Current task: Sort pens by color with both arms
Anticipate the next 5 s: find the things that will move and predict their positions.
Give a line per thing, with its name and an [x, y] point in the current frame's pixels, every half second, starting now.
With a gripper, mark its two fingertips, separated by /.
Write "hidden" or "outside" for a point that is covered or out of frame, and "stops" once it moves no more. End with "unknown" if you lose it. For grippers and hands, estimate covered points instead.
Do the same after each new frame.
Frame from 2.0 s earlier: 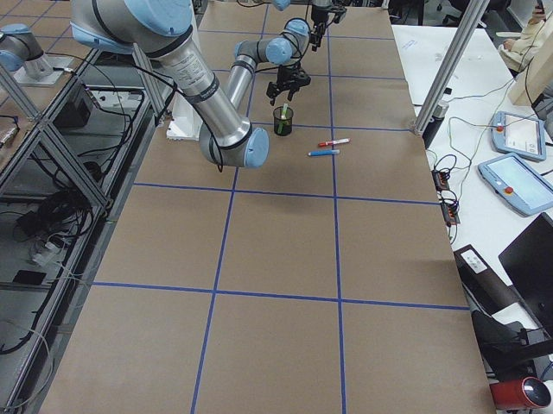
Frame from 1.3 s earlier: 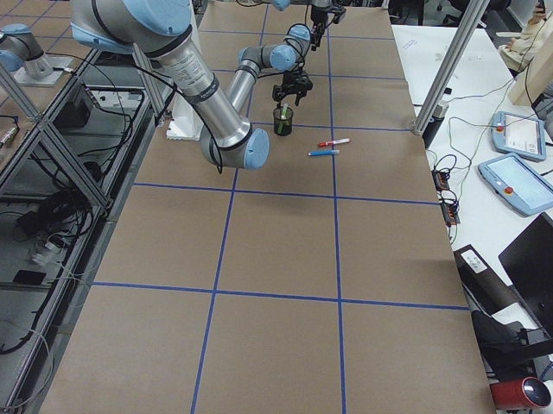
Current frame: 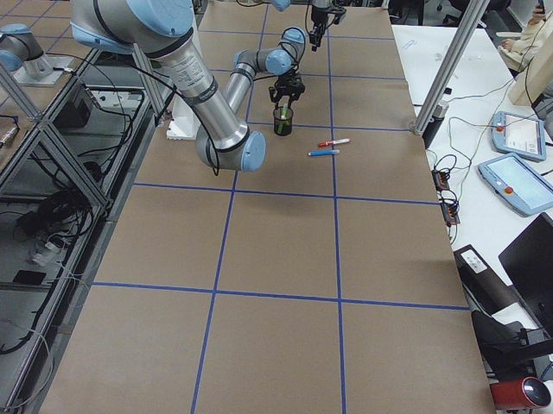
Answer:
green highlighter pen: [283, 118] [282, 118] [282, 118] [281, 118] [280, 118] [280, 117] [279, 117] [278, 117] [276, 117] [277, 112] [280, 101]
robot's right gripper: [288, 108]/[276, 109] [286, 108]/[274, 109] [285, 107]/[274, 108] [283, 108]/[272, 109] [282, 107]/[270, 108] [280, 108]/[269, 109] [278, 107]/[270, 107] [277, 108]/[271, 108] [275, 107]/[272, 108] [275, 102]/[272, 102] [279, 88]/[276, 89]

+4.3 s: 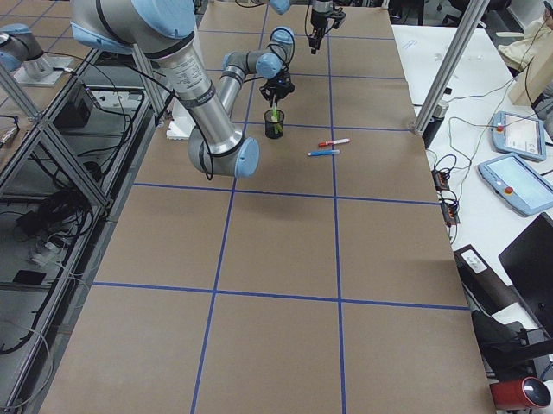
green highlighter pen: [276, 117] [279, 106] [280, 93] [284, 82] [303, 81] [323, 80] [336, 83] [346, 90] [345, 103] [342, 117] [339, 129]
robot's right gripper: [275, 106]/[271, 106] [278, 95]/[274, 95] [279, 79]/[276, 80] [280, 67]/[276, 68] [295, 64]/[292, 67] [311, 69]/[309, 72] [327, 81]/[326, 84] [335, 90]/[335, 93] [338, 108]/[339, 111] [334, 120]/[335, 122] [329, 122]/[331, 125]

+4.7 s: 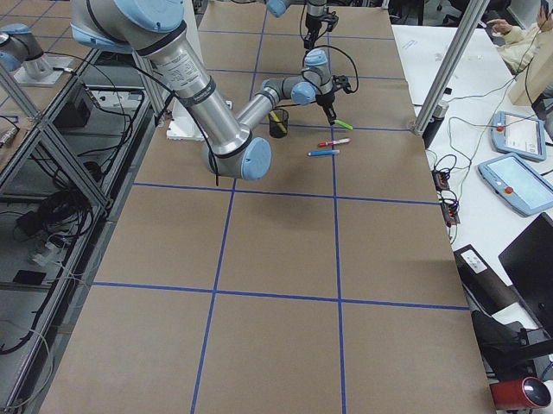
green highlighter pen: [341, 123] [338, 132] [335, 139] stops
robot's left gripper: [310, 51]/[307, 56] [310, 51]/[306, 55] [307, 53]/[304, 57] [291, 66]/[288, 70] [282, 81]/[277, 85] [282, 94]/[277, 98] [282, 101]/[277, 106] [278, 108]/[274, 112] stops
robot's right gripper: [331, 122]/[332, 124] [329, 117]/[334, 127] [328, 112]/[335, 127] [305, 113]/[310, 129] [299, 113]/[303, 129] [301, 113]/[302, 129] [304, 115]/[304, 131] [307, 114]/[307, 131] stops

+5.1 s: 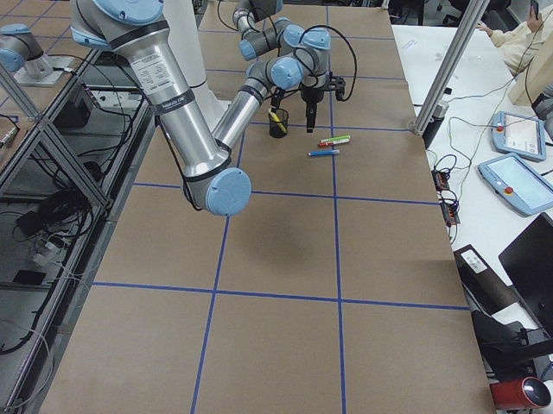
yellow highlighter pen: [278, 121] [278, 121] [278, 121] [279, 120] [279, 120] [279, 120] [279, 119] [278, 118] [277, 109] [283, 103] [298, 103]
robot's left gripper: [276, 108]/[272, 113] [274, 109]/[271, 114] [273, 109]/[271, 113] [273, 109]/[271, 112] [273, 110]/[271, 112] [273, 110]/[271, 112] [273, 110]/[271, 112] [272, 109]/[271, 111] [269, 100]/[268, 102] [275, 87]/[274, 89] [287, 85]/[286, 86]

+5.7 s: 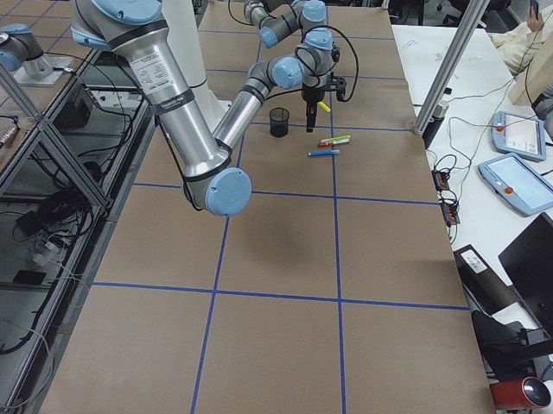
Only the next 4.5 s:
yellow highlighter pen: [320, 102] [326, 113] [332, 125] [334, 131] hidden hidden hidden [334, 132] stops
robot's left gripper: [310, 95]/[310, 97] [327, 110]/[328, 112] [331, 112]/[332, 115] [334, 107]/[336, 114] [353, 75]/[354, 85] [365, 35]/[362, 43] [363, 3]/[358, 9] outside outside outside
robot's right gripper: [310, 115]/[309, 132] [310, 115]/[309, 131] [310, 115]/[309, 131] [313, 114]/[313, 131] [332, 125]/[337, 143] [358, 152]/[366, 173] [376, 178]/[385, 201] [384, 208]/[394, 235] [367, 227]/[375, 257] [341, 236]/[347, 266]

